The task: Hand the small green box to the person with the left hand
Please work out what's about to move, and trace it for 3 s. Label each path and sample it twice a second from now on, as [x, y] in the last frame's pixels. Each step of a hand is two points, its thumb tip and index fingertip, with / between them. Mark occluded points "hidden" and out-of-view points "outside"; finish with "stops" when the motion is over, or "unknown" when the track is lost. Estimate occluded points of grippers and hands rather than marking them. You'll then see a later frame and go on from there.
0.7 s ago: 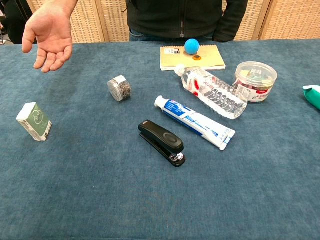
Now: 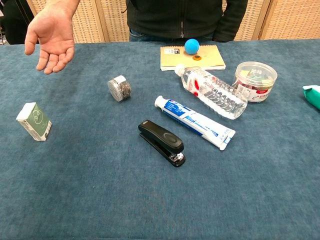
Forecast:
small green box: [34, 121] [34, 121] [25, 110] [19, 54] [22, 29] [27, 38] [30, 38]
left hand (five-fingered robot hand): outside [27, 140]/[49, 92] [26, 116]/[31, 97] [21, 58]/[22, 44] [23, 28]/[17, 19] [26, 29]/[12, 26] outside
hand (human hand) on the right: [28, 53]/[39, 70] [27, 54]/[39, 70] [27, 54]/[38, 70] [24, 52]/[34, 68] [20, 48]/[28, 63] [18, 44]/[22, 57] [18, 42]/[22, 56]

